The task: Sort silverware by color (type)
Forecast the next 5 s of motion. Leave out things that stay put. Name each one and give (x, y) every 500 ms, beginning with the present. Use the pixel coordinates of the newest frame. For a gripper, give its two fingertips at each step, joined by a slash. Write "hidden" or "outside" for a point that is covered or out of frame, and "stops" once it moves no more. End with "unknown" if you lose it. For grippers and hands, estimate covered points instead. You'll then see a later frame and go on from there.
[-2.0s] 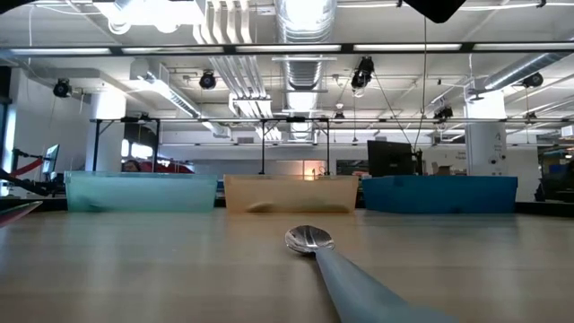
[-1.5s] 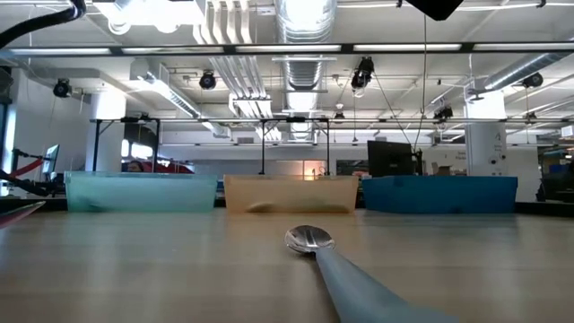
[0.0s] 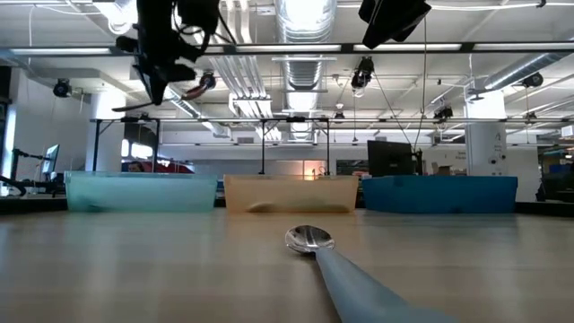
metal fork: (161, 100) (158, 134) hidden hidden hidden hidden hidden hidden hidden hidden hidden
blue-handled spoon: (353, 284) (353, 284) (353, 284) (353, 284) (353, 284) (353, 284) (353, 284) (275, 284) (348, 270) (430, 256) (457, 250)
robot's left gripper: (156, 102)/(156, 102) (140, 147)/(142, 148) (154, 152)/(160, 153) (205, 131)/(211, 128) (213, 76)/(220, 63) (177, 59)/(184, 32) (69, 15)/(69, 0) outside outside outside outside
robot's right gripper: (376, 30)/(367, 46) (386, 40)/(376, 54) (437, 62)/(427, 75) outside (564, 22)/(538, 48) (510, 40)/(468, 59) (363, 163)/(378, 186) (268, 266)/(300, 285) (307, 291)/(332, 295) (417, 211)/(425, 210) (428, 241)/(434, 230)

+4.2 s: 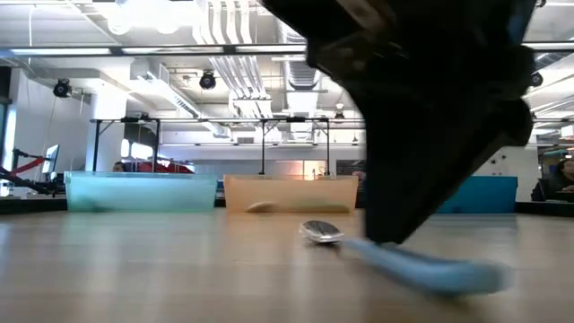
blue-handled spoon: (409, 260) (444, 253) (456, 249) (467, 211) (439, 124) (418, 85) (439, 131) hidden hidden hidden hidden
robot's right gripper: (391, 273)/(404, 270) (404, 186)/(411, 187) (436, 260)/(441, 246) (452, 257)/(452, 255) (416, 101)/(416, 101) (420, 86)/(420, 86) (433, 133)/(434, 133) (437, 139)/(441, 138) (465, 117)/(463, 121) outside outside

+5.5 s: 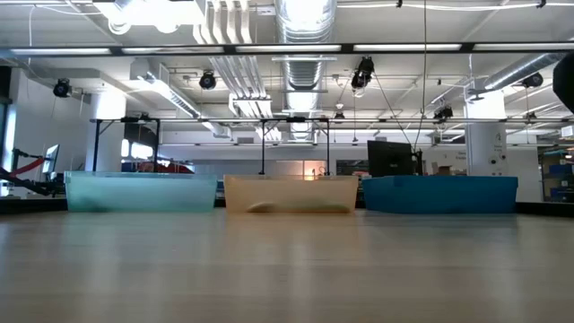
green-handled knife: hidden hidden hidden hidden hidden (445, 71) (374, 8) (368, 2) (367, 2) (352, 5) (295, 39)
robot's right gripper: outside outside outside outside outside (421, 78)/(416, 80) outside outside outside outside outside

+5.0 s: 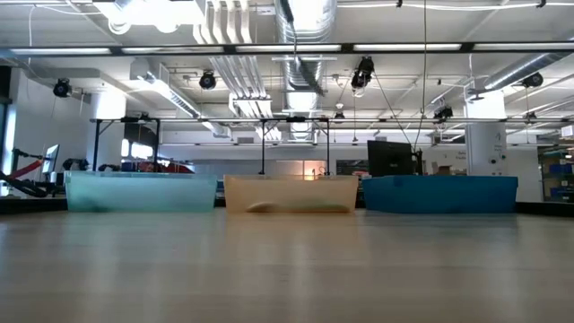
green-handled knife: (295, 39) (300, 85) (302, 135) (292, 203) stops
robot's left gripper: outside (277, 72)/(283, 72) (300, 93)/(306, 92) (302, 97)/(315, 94) (316, 72)/(328, 69) (279, 9)/(292, 5) (256, 5)/(270, 0) stops
robot's right gripper: outside (395, 60)/(387, 60) (409, 104)/(408, 104) (417, 115)/(415, 114) (415, 148)/(415, 146) (425, 167)/(425, 166) (436, 182)/(438, 180) (437, 183)/(438, 180) (429, 122)/(432, 129) (439, 72)/(443, 85) (451, 63)/(456, 76)

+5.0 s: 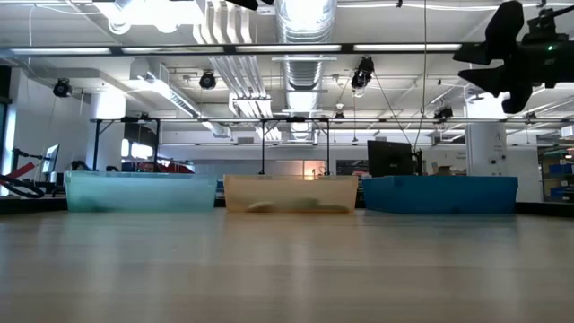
robot's left gripper: (256, 6)/(268, 1) (256, 6)/(268, 1) (317, 24)/(331, 15) (337, 82)/(349, 78) (277, 90)/(284, 84) (194, 117)/(199, 113) (164, 121)/(167, 116) (151, 103)/(155, 94) stops
robot's right gripper: (451, 63)/(456, 76) (461, 75)/(471, 85) (460, 81)/(470, 90) stops

